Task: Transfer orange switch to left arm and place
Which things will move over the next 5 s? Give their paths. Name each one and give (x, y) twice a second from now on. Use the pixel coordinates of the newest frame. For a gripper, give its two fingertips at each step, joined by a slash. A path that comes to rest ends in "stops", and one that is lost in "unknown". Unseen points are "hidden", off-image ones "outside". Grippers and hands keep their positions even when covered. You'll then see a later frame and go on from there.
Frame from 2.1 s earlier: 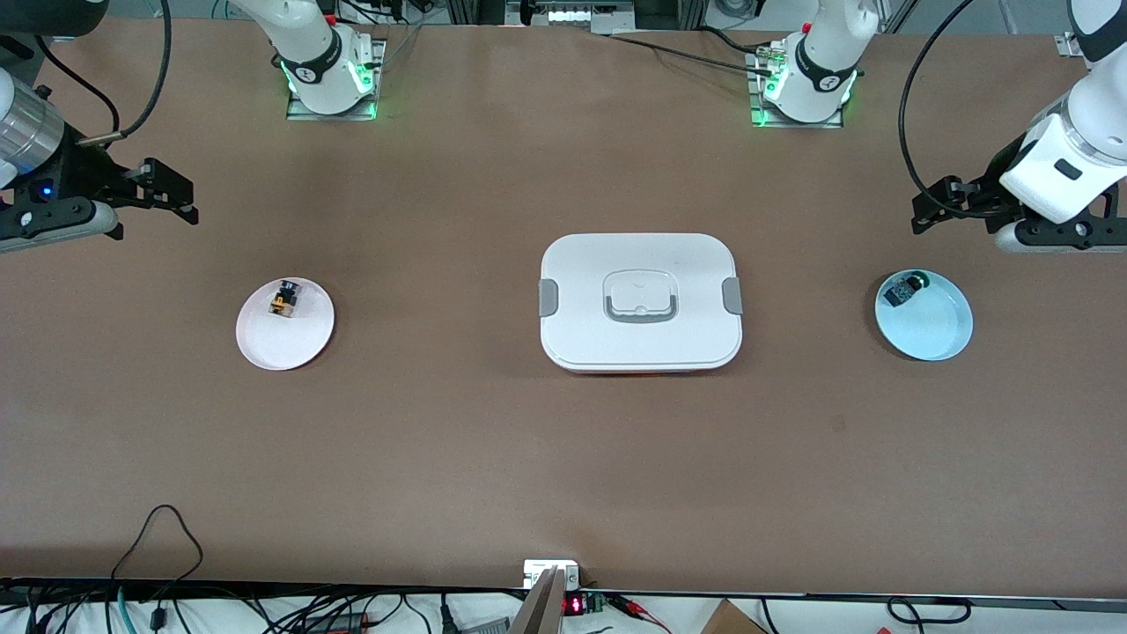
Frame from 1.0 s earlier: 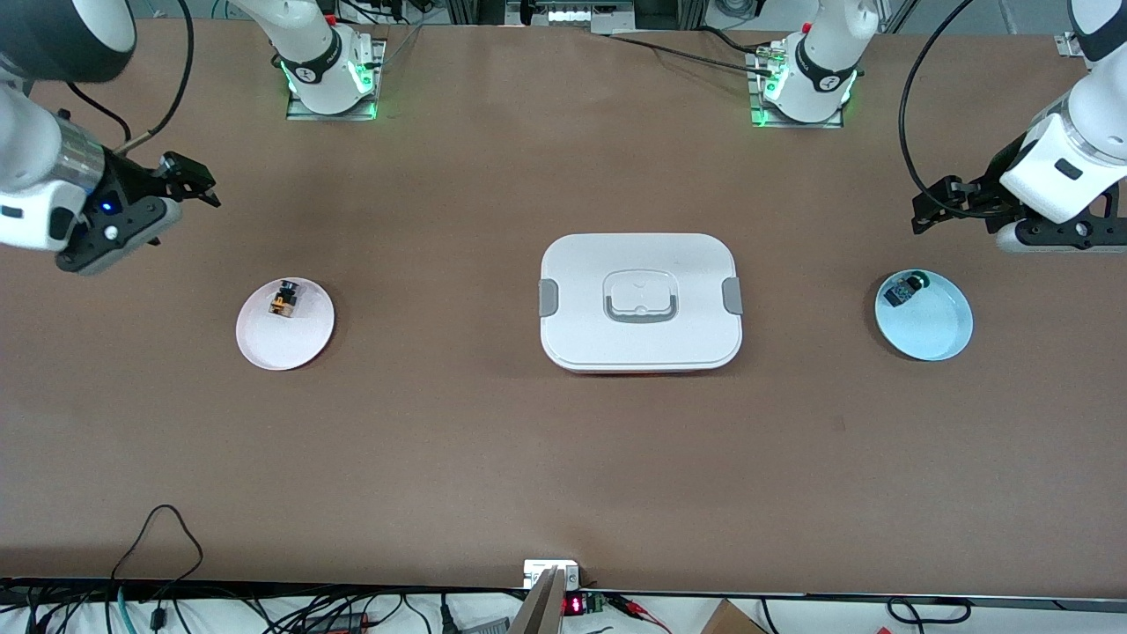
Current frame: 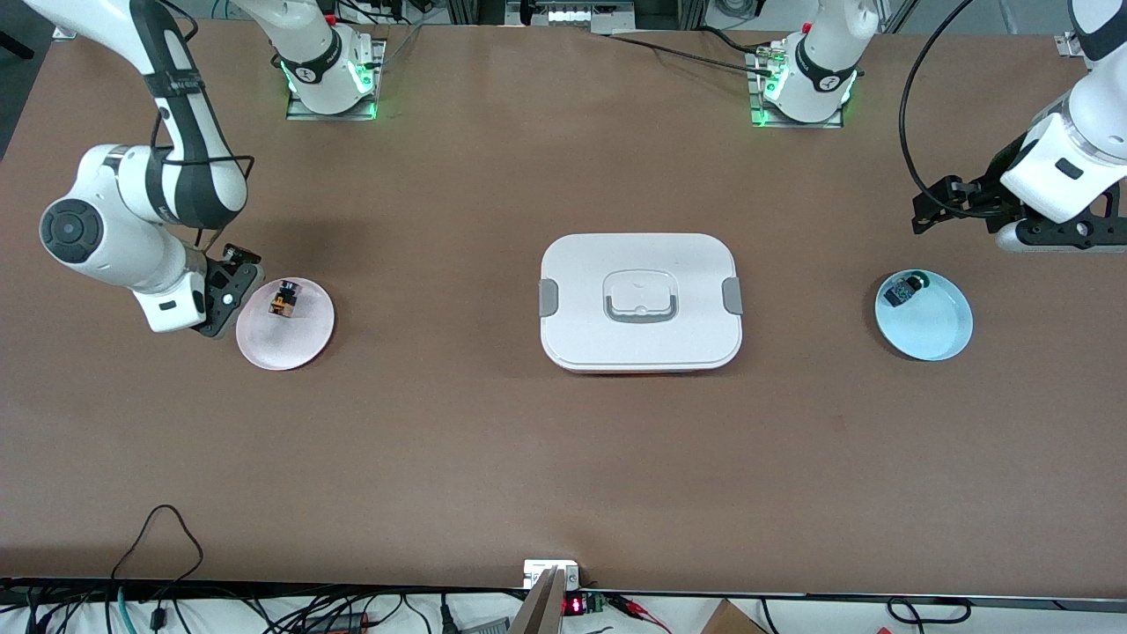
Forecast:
robot's right gripper: (225, 321)/(254, 279) (243, 323)/(270, 284) (251, 321)/(276, 281) (259, 323)/(281, 282) stops

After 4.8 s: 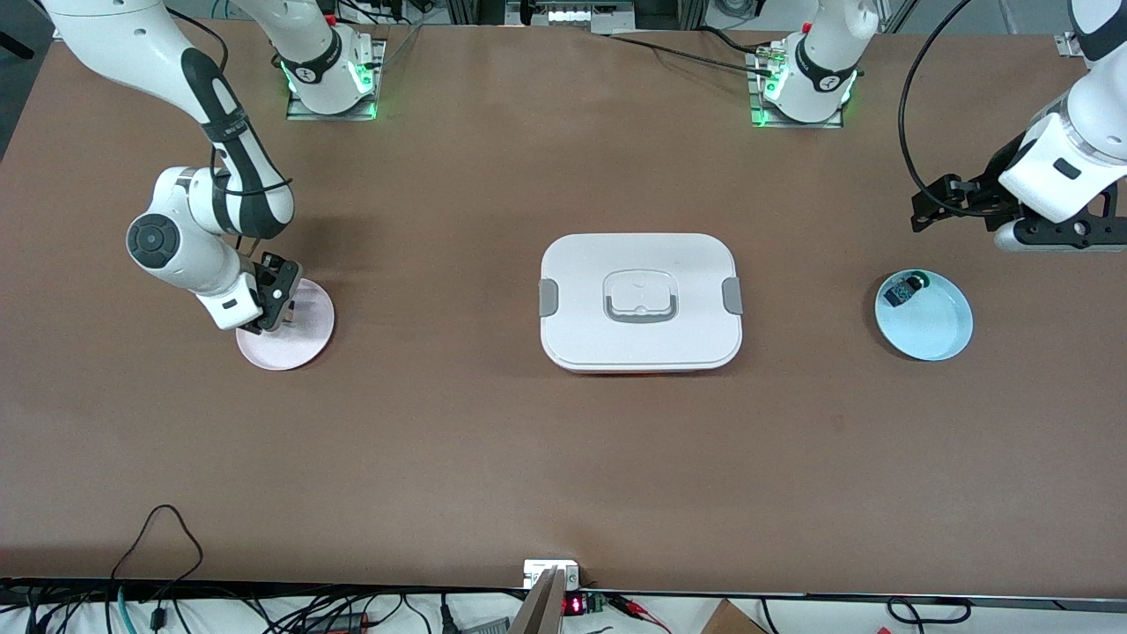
orange and black switch: (284, 298) (284, 298) (284, 298) (307, 299) (350, 297) (428, 290) (510, 281) (595, 249) (613, 254) (621, 264) (629, 275)
robot's left gripper: (916, 226)/(984, 225) (916, 226)/(984, 225) (916, 226)/(984, 225) (916, 225)/(983, 225) (913, 219)/(980, 219) (903, 215)/(969, 216) (871, 198)/(929, 203) (822, 178)/(850, 183) (756, 233)/(759, 226) (690, 273)/(688, 258) (642, 275)/(640, 258)
robot's right gripper: (267, 323)/(284, 286) (269, 321)/(283, 289) (268, 321)/(283, 289) (282, 320)/(297, 288) (334, 313)/(346, 277) (421, 306)/(430, 265) (509, 296)/(517, 251) (598, 265)/(607, 213) (611, 286)/(620, 234) (630, 291)/(639, 239) (632, 292)/(641, 240)

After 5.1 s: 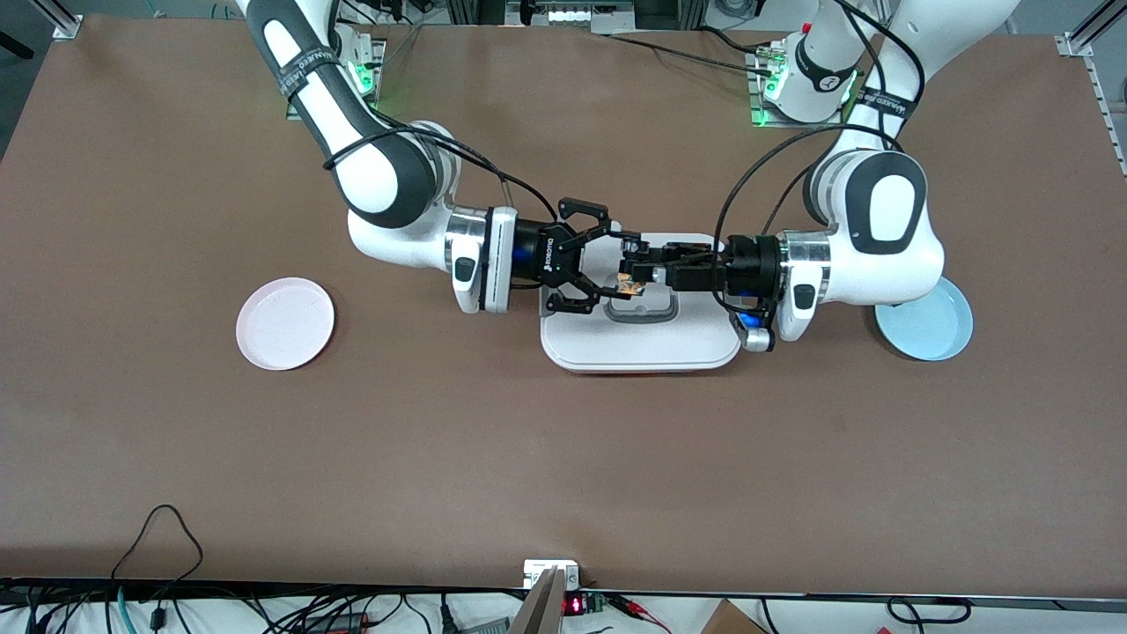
orange and black switch: (630, 276) (631, 276) (633, 276) (638, 275) (690, 255) (761, 245) hidden hidden hidden (930, 331) (930, 331)
robot's left gripper: (635, 273)/(634, 257) (618, 265)/(618, 260) (619, 267)/(619, 263) (620, 264)/(623, 261) (678, 239)/(687, 242) (761, 231)/(774, 243) (867, 257)/(876, 275) (916, 301)/(919, 319) (922, 314)/(925, 330) (928, 326)/(930, 341) (932, 317)/(936, 348)
robot's right gripper: (632, 293)/(641, 241) (632, 295)/(641, 243) (633, 294)/(642, 245) (611, 316)/(624, 251) (523, 349)/(528, 283) (410, 344)/(406, 277) (349, 315)/(355, 248) (272, 271)/(305, 214) (192, 247)/(247, 208) (177, 217)/(242, 196) (147, 221)/(217, 208)

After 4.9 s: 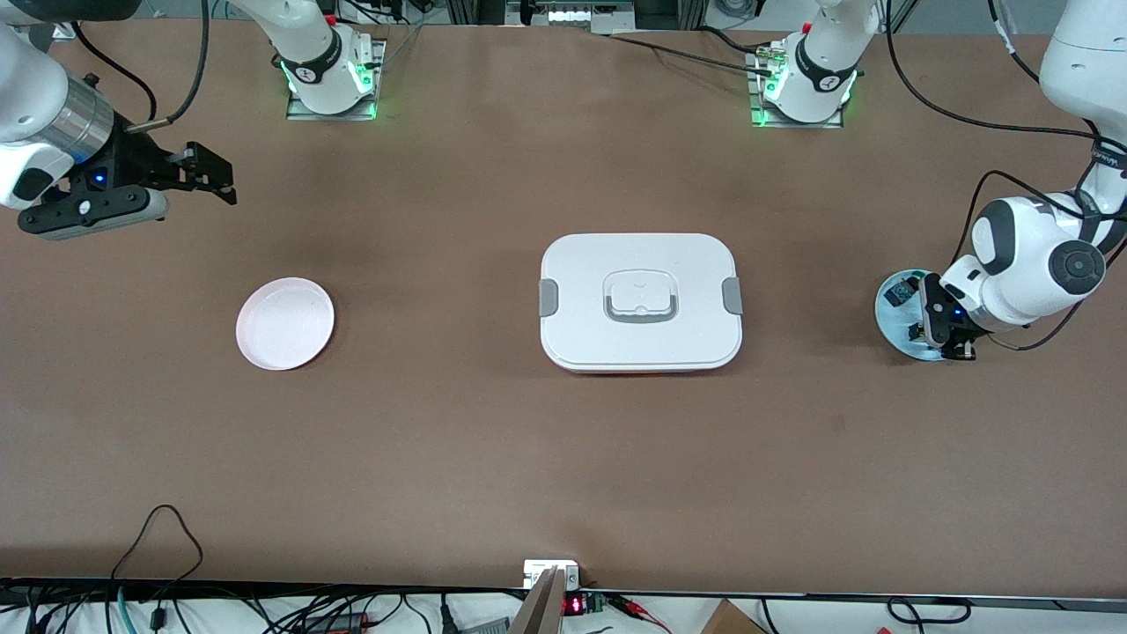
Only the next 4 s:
robot's left gripper: (930, 323)/(934, 346) (957, 298)/(957, 347) (951, 272)/(963, 326) (909, 256)/(955, 298) (895, 267)/(960, 287) (906, 253)/(972, 249) stops
robot's right gripper: (159, 215)/(226, 201) (146, 231)/(216, 220) (143, 223)/(212, 220) (140, 236)/(210, 233) (137, 244)/(208, 242) stops

